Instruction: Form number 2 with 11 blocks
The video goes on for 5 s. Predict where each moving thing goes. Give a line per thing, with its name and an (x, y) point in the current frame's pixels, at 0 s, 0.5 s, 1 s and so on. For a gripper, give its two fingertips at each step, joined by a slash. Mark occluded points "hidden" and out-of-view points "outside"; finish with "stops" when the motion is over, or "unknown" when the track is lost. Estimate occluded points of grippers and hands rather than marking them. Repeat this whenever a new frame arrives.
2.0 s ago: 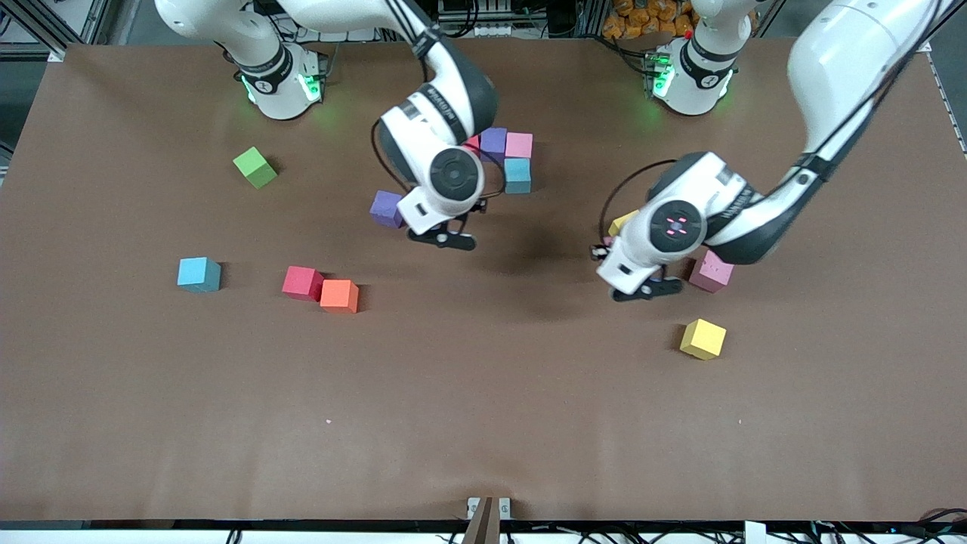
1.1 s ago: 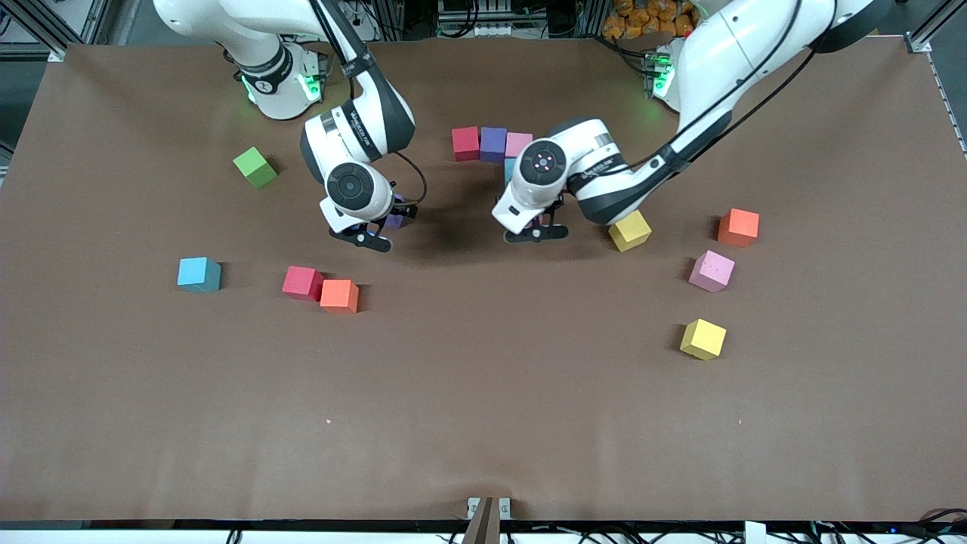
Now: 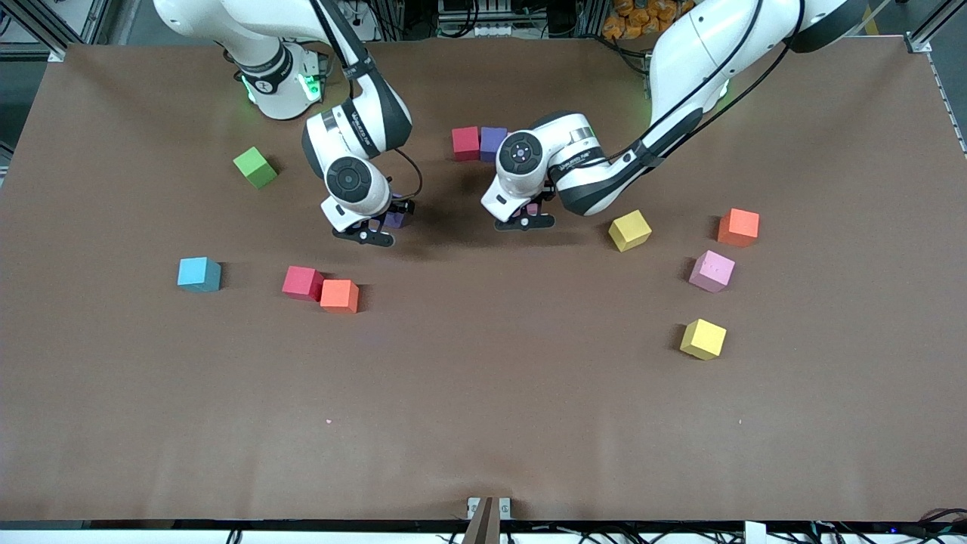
purple block: (388, 210) (388, 211) (389, 212) (390, 213) (406, 211) hidden hidden (474, 200) (482, 200) stops
robot's left gripper: (512, 202)/(533, 201) (511, 202)/(532, 200) (508, 200)/(529, 198) (502, 200)/(533, 197) (503, 212)/(541, 207) (553, 252)/(593, 239) (629, 277)/(666, 257) (629, 257)/(663, 235) (611, 234)/(644, 214) stops
robot's right gripper: (365, 202)/(401, 209) (369, 202)/(403, 208) (370, 204)/(401, 210) (376, 206)/(397, 210) (388, 210)/(410, 211) (423, 204)/(444, 198) (451, 203)/(465, 190) (469, 207)/(475, 190) (482, 209)/(483, 192) stops

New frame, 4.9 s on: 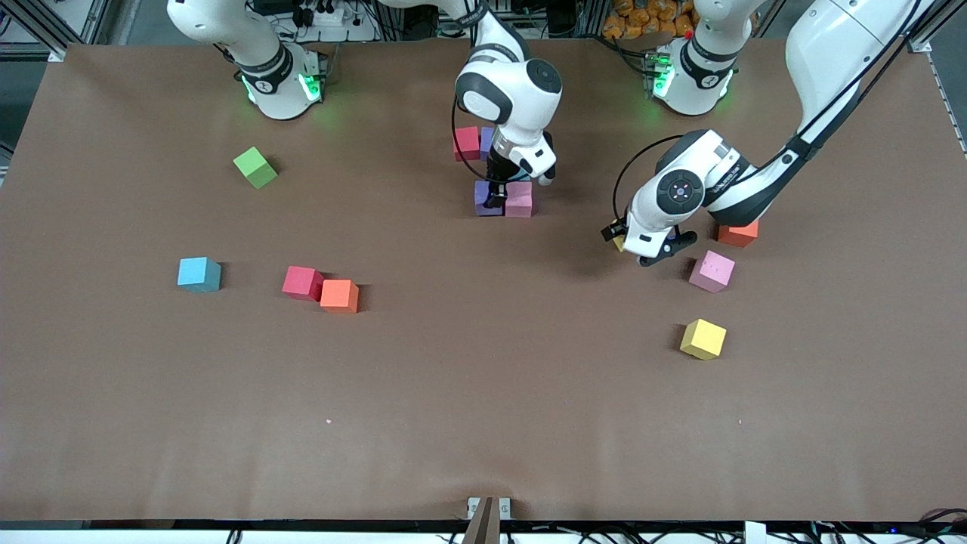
yellow block: (632, 233) (632, 233) (633, 233) (637, 241) (638, 250) (634, 258) (624, 260) (602, 255) (541, 223) (490, 201) (465, 198)
robot's left gripper: (613, 234)/(647, 216) (613, 230)/(647, 213) (618, 228)/(640, 216) (622, 235)/(641, 222) (623, 246)/(640, 231) (622, 252)/(638, 237) (615, 260)/(632, 244) (585, 253)/(599, 234) (520, 216)/(532, 196) (472, 203)/(482, 182) (441, 196)/(449, 175)
robot's right gripper: (488, 207)/(487, 189) (487, 208)/(485, 191) (489, 212)/(487, 195) (492, 213)/(491, 196) (488, 216)/(489, 186) (485, 214)/(487, 183) (467, 222)/(474, 188) (400, 244)/(416, 207) (315, 291)/(334, 251) (316, 323)/(326, 282) (328, 319)/(335, 279)

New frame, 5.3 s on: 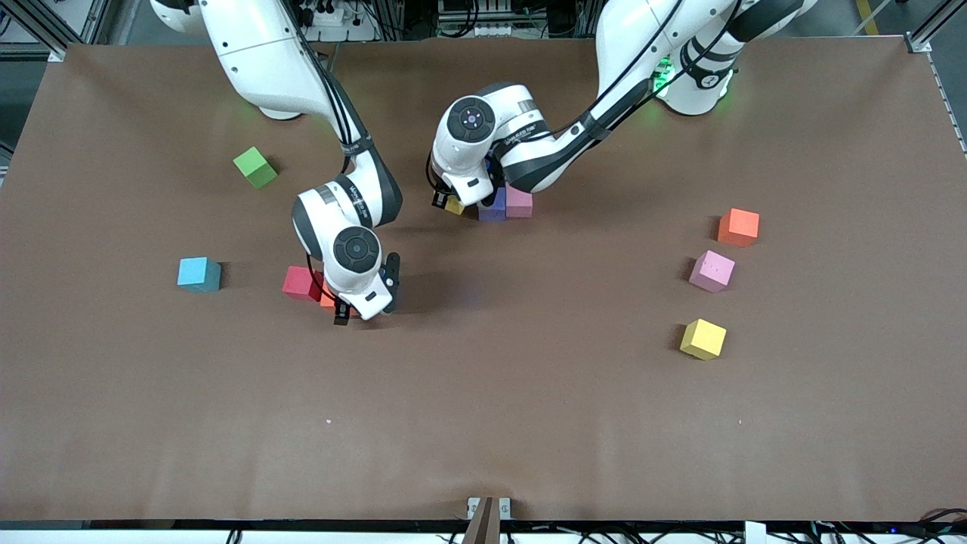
orange block: (340, 296) (340, 296) (335, 295) hidden (314, 280) (307, 281) (303, 281) (305, 281) (320, 278) (349, 272) (379, 266)
robot's left gripper: (438, 199)/(444, 178) (438, 201)/(438, 179) (445, 210)/(443, 188) (445, 210)/(444, 189) (449, 214)/(447, 193) (449, 212)/(447, 191) (450, 214)/(448, 191) (449, 218)/(446, 182) (448, 216)/(445, 179) (473, 243)/(469, 203) (569, 306)/(565, 263)
robot's right gripper: (339, 314)/(344, 275) (336, 312)/(339, 277) (331, 310)/(332, 286) (303, 304)/(308, 280) (296, 293)/(304, 268) (288, 292)/(298, 267) (283, 293)/(294, 268) (287, 291)/(298, 267) (303, 286)/(317, 263) (348, 267)/(366, 248) (365, 259)/(386, 244)

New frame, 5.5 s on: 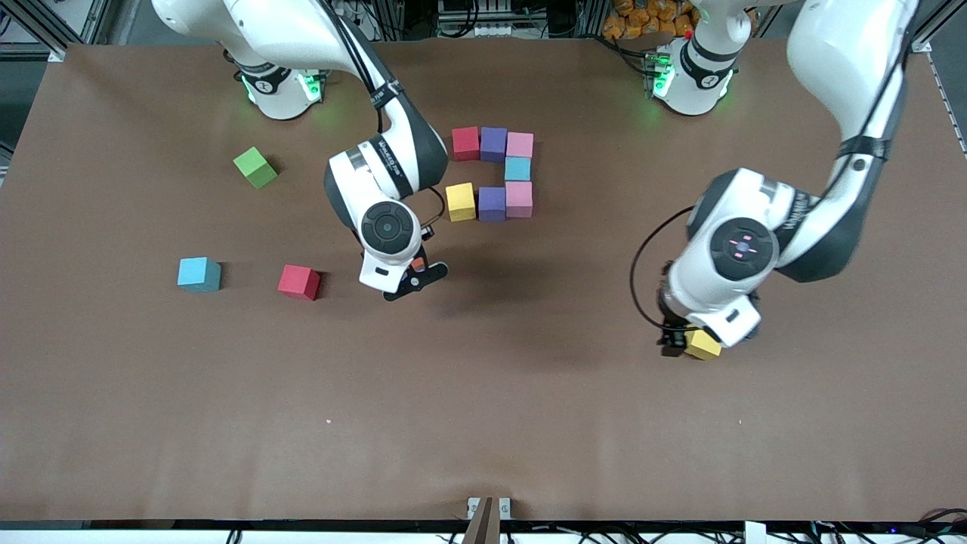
orange block: (408, 260) hidden hidden (467, 239) stops
yellow block: (703, 338) (703, 338) (703, 338) (703, 338) (703, 338) (703, 337) (698, 335) (684, 335) (623, 325) (587, 308) hidden
robot's left gripper: (665, 342)/(665, 295) (701, 339)/(713, 296) (707, 341)/(727, 302) (704, 358)/(719, 319) (703, 360)/(716, 321) (697, 354)/(709, 316) (697, 347)/(705, 323) (679, 351)/(688, 327) (613, 336)/(628, 317) (571, 316)/(590, 302) (563, 309)/(585, 300)
robot's right gripper: (389, 253)/(413, 242) (411, 247)/(437, 243) (437, 237)/(462, 235) (455, 229)/(479, 228) stops

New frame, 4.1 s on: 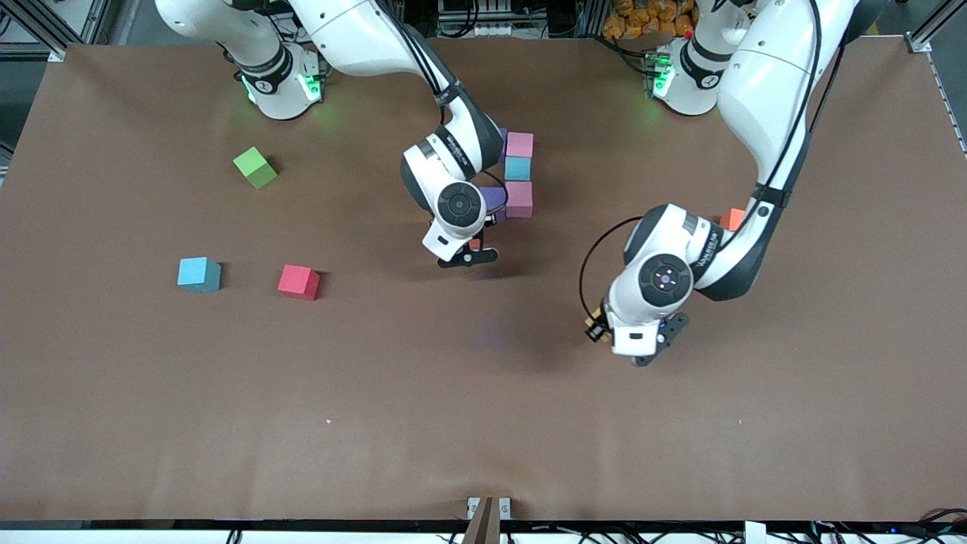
yellow block: (606, 322) (580, 304) hidden hidden hidden hidden hidden hidden hidden (479, 281) (468, 271)
robot's left gripper: (596, 329)/(613, 312) (565, 312)/(586, 300) (563, 309)/(585, 301) (567, 311)/(589, 303) (567, 311)/(589, 303) (566, 311)/(589, 303) (565, 312)/(587, 304) (554, 315)/(577, 307) (518, 311)/(541, 305) (478, 298)/(501, 292) (459, 280)/(482, 275)
robot's right gripper: (453, 228)/(476, 225) (453, 228)/(475, 225) (452, 227)/(475, 224) (451, 225)/(475, 221) (444, 224)/(480, 220) (447, 223)/(485, 221) (442, 220)/(482, 219) (395, 231)/(438, 235) (331, 244)/(375, 256) (251, 263)/(296, 277) (229, 273)/(273, 283)

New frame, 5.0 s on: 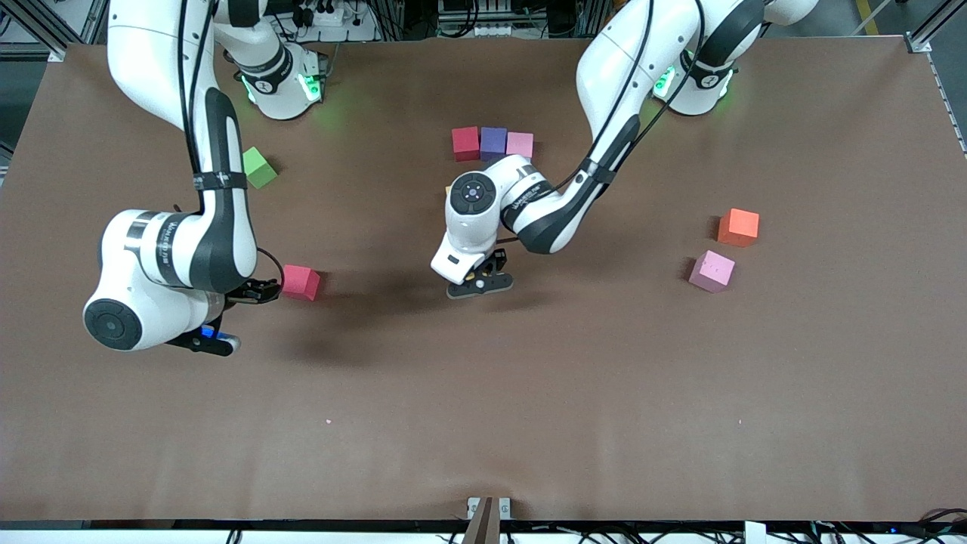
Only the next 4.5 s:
robot's left gripper: (459, 279)/(482, 275) (454, 270)/(476, 267) (454, 267)/(476, 264) (451, 259)/(473, 257) (445, 257)/(477, 253) (441, 259)/(479, 254) (469, 274)/(508, 263) (553, 296)/(590, 275) (661, 275)/(690, 245) (726, 270)/(745, 234)
robot's right gripper: (229, 273)/(273, 283) (251, 273)/(291, 282) (274, 272)/(313, 279) (273, 273)/(311, 277) (276, 272)/(314, 276) (277, 275)/(313, 280) (277, 281)/(312, 285) stops

